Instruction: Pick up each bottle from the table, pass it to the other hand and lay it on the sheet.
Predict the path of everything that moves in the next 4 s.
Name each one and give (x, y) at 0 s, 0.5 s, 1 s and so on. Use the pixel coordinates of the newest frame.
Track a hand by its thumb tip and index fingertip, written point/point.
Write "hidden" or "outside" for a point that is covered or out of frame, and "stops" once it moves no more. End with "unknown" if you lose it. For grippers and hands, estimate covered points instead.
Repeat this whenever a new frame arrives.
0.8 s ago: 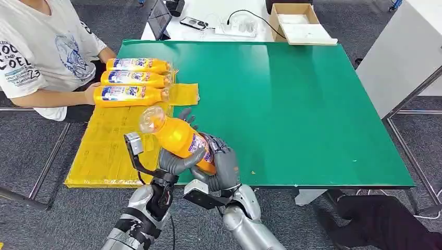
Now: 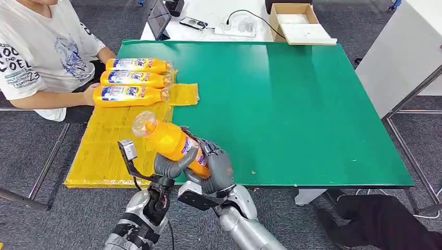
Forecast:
orange detergent bottle: (173, 144) (168, 134) (156, 124) (134, 127) (121, 140) (126, 139) (131, 140) (129, 143) (128, 143)
left robot hand: (195, 148)/(184, 128) (191, 136)/(168, 121) (174, 130)/(156, 110) (145, 138)/(144, 111) (136, 146)/(133, 125) (143, 148)/(139, 125) (156, 143)/(148, 116) (141, 123)/(119, 108) (117, 115)/(77, 106)
right robot hand: (186, 171)/(182, 131) (178, 177)/(186, 131) (188, 171)/(202, 121) (216, 155)/(232, 104) (227, 153)/(245, 102) (232, 151)/(250, 101) (233, 149)/(249, 103) (224, 153)/(239, 108) (214, 157)/(231, 113)
left hand of person in white shirt: (101, 84)/(103, 95) (101, 84)/(103, 95) (101, 84)/(103, 95) (101, 83)/(103, 95) (102, 81)/(104, 93) (105, 77)/(107, 87) (109, 72)/(111, 81) (106, 72)/(109, 82) (104, 71)/(107, 82)
human hand with white device: outside outside (394, 215)/(370, 208) (361, 214)/(342, 209) (364, 213)/(343, 210) (380, 211)/(352, 211) (392, 212)/(365, 210) (399, 213)/(374, 209) outside

